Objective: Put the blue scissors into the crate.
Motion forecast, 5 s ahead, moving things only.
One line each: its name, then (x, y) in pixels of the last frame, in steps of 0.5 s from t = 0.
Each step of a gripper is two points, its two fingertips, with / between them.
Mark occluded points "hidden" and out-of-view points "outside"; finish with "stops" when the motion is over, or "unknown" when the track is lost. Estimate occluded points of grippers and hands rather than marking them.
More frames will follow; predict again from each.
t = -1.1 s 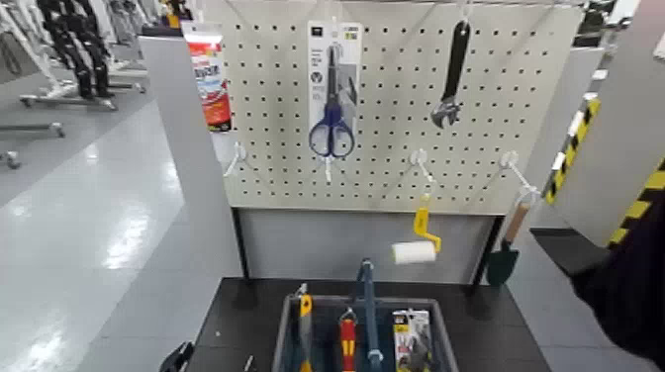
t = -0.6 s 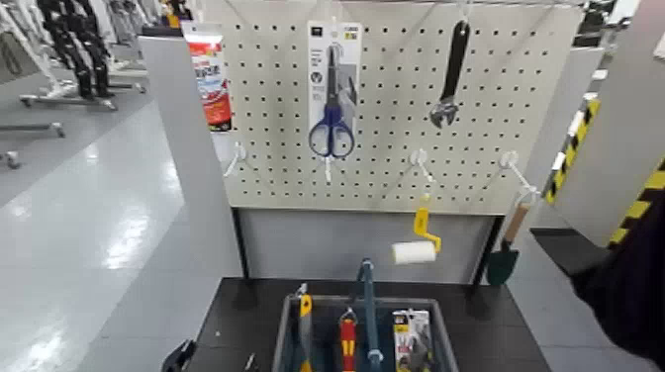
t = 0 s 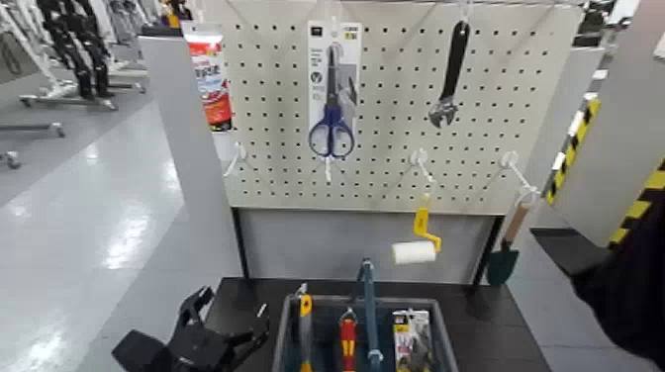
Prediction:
blue scissors in white card packaging: (334, 90) (334, 90) (334, 90) (334, 90) (334, 90) (334, 90) (334, 90) (333, 88) (330, 84) (329, 78) (338, 64)
robot's left gripper: (212, 292)/(267, 311) (235, 241)/(284, 264) (258, 194)/(303, 220) (269, 154)/(313, 183) (270, 117)/(311, 146) (285, 93)/(323, 123) (304, 78)/(333, 105) (323, 83)/(330, 90) (326, 84)/(327, 85) (326, 80)/(327, 81) (332, 54)/(333, 55)

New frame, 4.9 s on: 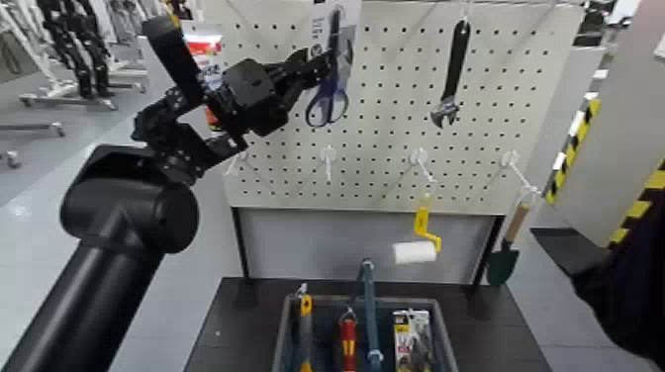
blue scissors in white card packaging: (332, 57) (359, 94) (346, 167) (329, 231) (326, 277) (333, 311) (334, 336) (331, 353) stops
robot's left gripper: (329, 56)/(330, 57) (354, 96)/(355, 97) (345, 170)/(346, 171) (324, 224)/(325, 225) (323, 273)/(323, 274) (331, 299)/(332, 300) (324, 300)/(338, 312) (305, 297)/(331, 321) (272, 288)/(311, 319) (228, 328)/(279, 351) (200, 357)/outside

